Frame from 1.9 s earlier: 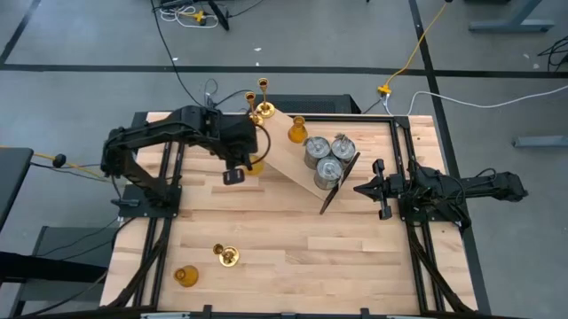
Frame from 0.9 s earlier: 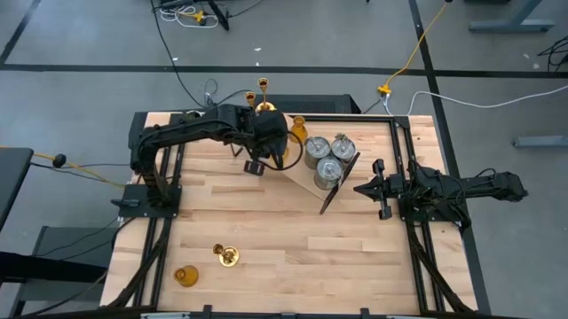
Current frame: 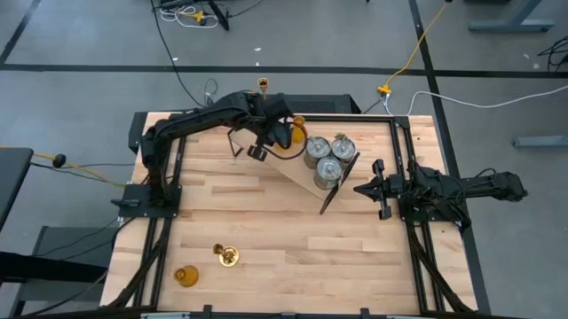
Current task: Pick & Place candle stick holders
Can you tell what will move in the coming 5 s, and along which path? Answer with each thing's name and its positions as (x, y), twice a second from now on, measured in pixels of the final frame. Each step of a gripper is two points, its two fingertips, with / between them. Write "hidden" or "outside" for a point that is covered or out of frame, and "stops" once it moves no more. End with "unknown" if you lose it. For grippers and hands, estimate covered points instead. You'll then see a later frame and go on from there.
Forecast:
robot's left gripper: (279, 136)/(277, 138) (281, 142)/(280, 144) (280, 140)/(279, 143) (281, 139)/(279, 143) (285, 136)/(281, 146) (284, 129)/(281, 142) (274, 148)/(272, 154) (275, 152)/(275, 152) (282, 149)/(282, 149) (278, 143)/(278, 143) (278, 143)/(278, 143)

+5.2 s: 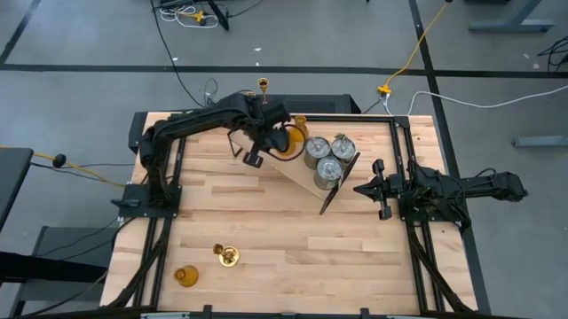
robot's left gripper: (273, 147)/(272, 148) (270, 154)/(270, 154) (264, 170)/(264, 170) (240, 185)/(240, 185) (219, 186)/(219, 187) (213, 192)/(213, 192) (202, 218)/(202, 218) (188, 235)/(187, 236) (183, 246)/(182, 246) (178, 259)/(175, 260) (179, 267)/(168, 272)

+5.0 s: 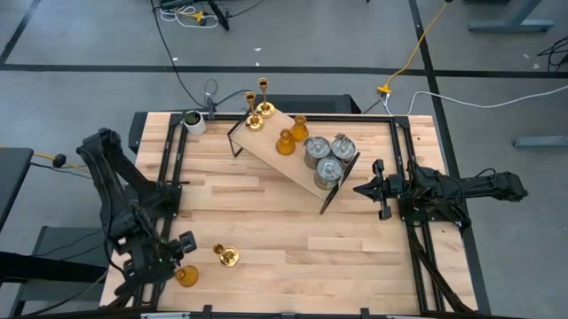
amber glass candle holder: (186, 276) (186, 276) (186, 276) (186, 276) (186, 276) (186, 276) (186, 276) (185, 276) (186, 267) (188, 259) (190, 248)
robot's left gripper: (179, 267)/(168, 272) (185, 273)/(171, 280) (187, 273)/(175, 281) (189, 274)/(177, 281) (191, 273)/(180, 280) (193, 272)/(181, 279) (188, 274)/(180, 279) (184, 277)/(180, 279) (182, 278)/(179, 279) (179, 271)/(177, 273) (186, 251)/(184, 253)

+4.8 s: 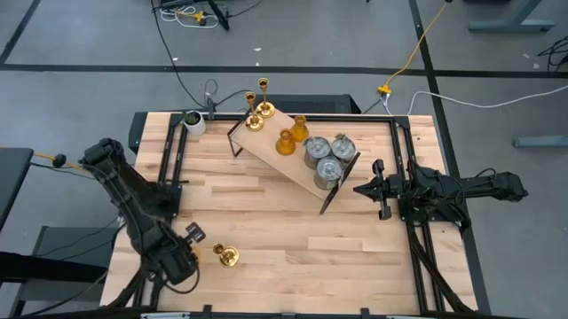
amber glass candle holder: (189, 254) (193, 238) (200, 221) (209, 209) (225, 193) (247, 173) (257, 165) (264, 161) (271, 156) stops
robot's left gripper: (183, 258)/(181, 260) (190, 245)/(188, 247) (198, 226)/(197, 227) (210, 204)/(209, 206) (220, 191)/(220, 192) (241, 166)/(242, 167) (262, 151)/(263, 152) (268, 148)/(269, 149) stops

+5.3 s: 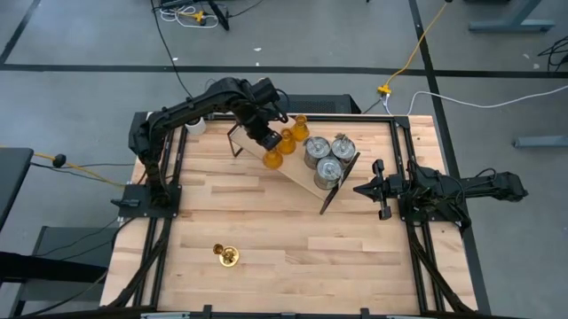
robot's left gripper: (269, 146)/(271, 147) (270, 144)/(274, 149) (269, 143)/(274, 148) (260, 144)/(265, 149) (258, 170)/(258, 172) (257, 174)/(258, 175) (265, 171)/(266, 173) (270, 171)/(270, 172) (270, 166)/(270, 167) (270, 164)/(270, 165) (268, 174)/(268, 174)

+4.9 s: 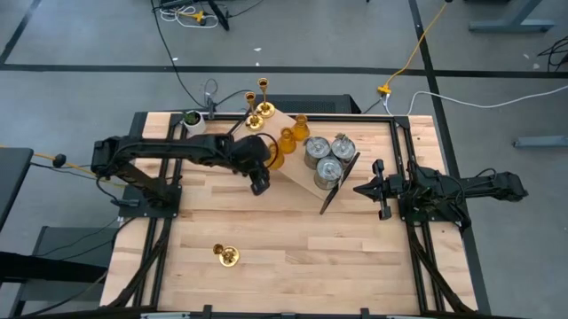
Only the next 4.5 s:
robot's left gripper: (270, 172)/(270, 172) (265, 176)/(265, 177) (248, 191)/(248, 192) (237, 207)/(236, 209) (228, 223)/(226, 228) (222, 233)/(214, 244) (222, 243)/(213, 255) (227, 248)/(219, 261) (231, 245)/(224, 257) (230, 248)/(225, 257)

